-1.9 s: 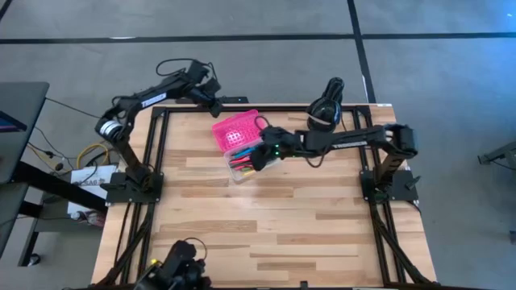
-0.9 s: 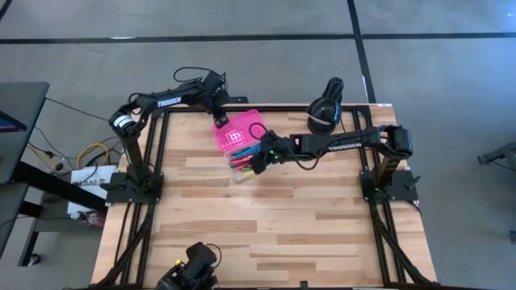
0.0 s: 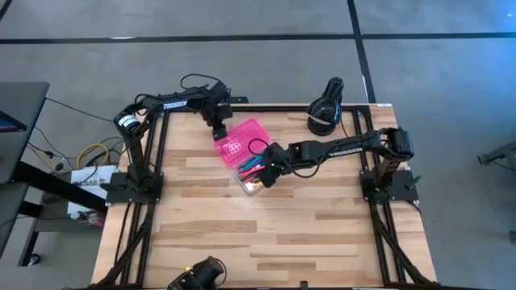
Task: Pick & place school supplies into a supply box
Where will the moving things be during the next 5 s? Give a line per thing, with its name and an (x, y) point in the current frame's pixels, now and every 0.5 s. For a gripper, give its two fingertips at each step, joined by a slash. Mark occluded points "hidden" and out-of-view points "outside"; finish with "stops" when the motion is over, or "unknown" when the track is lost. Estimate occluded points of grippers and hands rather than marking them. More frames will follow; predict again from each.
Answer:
supply box with pink lid: (251, 155) (257, 163) (261, 167) (262, 169) (263, 171) (263, 174) (261, 180) (259, 183) (258, 187) stops
robot's left gripper: (224, 129)/(225, 133) (227, 141)/(227, 145) (230, 149)/(229, 153) (231, 157)/(230, 161) (227, 163)/(226, 167) (241, 143)/(241, 145) (236, 154)/(236, 156) (225, 164)/(224, 166) (218, 179)/(218, 181) (216, 180)/(216, 181) (218, 183)/(218, 185)
robot's right gripper: (268, 171)/(272, 167) (274, 185)/(278, 180) (296, 200)/(299, 194) (299, 197)/(302, 192) (299, 192)/(303, 188) (299, 183)/(303, 179) (297, 183)/(301, 179) (295, 184)/(299, 180) stops

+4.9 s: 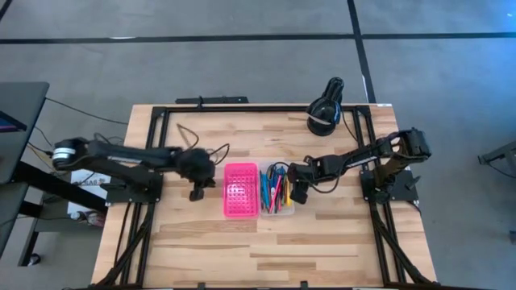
robot's left gripper: (215, 184)/(215, 186) (215, 186)/(215, 188) (221, 189)/(221, 191) (230, 190)/(230, 192) (237, 186)/(237, 188) (251, 182)/(251, 185) (255, 179)/(255, 182) (250, 188)/(250, 190) stops
robot's right gripper: (295, 186)/(296, 181) (295, 187)/(296, 182) (294, 186)/(296, 181) (294, 187)/(295, 182) (294, 188)/(295, 183) (291, 189)/(292, 183) (283, 189)/(283, 184) (282, 183)/(284, 178) (281, 180)/(282, 175) (281, 186)/(283, 181) (283, 182)/(284, 177)

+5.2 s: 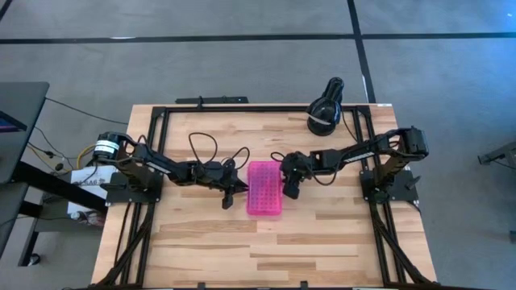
robot's right gripper: (281, 182)/(283, 177) (283, 182)/(284, 176) (285, 186)/(286, 181) (283, 187)/(284, 182) (290, 179)/(292, 174) (277, 172)/(279, 167) (273, 184)/(274, 179) (274, 184)/(275, 179) (275, 184)/(276, 179) (273, 185)/(275, 179) (275, 181)/(277, 176)

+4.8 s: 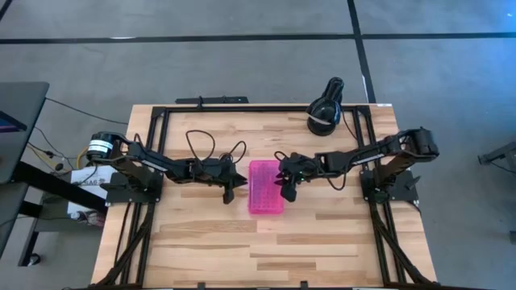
robot's left gripper: (248, 180)/(248, 182) (251, 175)/(252, 177) (230, 149)/(230, 152) (205, 151)/(205, 153) (190, 152)/(190, 155) (196, 157)/(196, 160) (198, 151)/(198, 153) (200, 156)/(201, 158) (201, 160)/(201, 163) stops
robot's right gripper: (275, 183)/(276, 177) (276, 172)/(277, 166) (304, 149)/(305, 143) (316, 136)/(318, 130) (327, 131)/(330, 125) (339, 135)/(341, 130) (359, 130)/(361, 126) (358, 134)/(359, 131) (338, 150)/(339, 144) (327, 162)/(327, 156) (323, 163)/(323, 158)

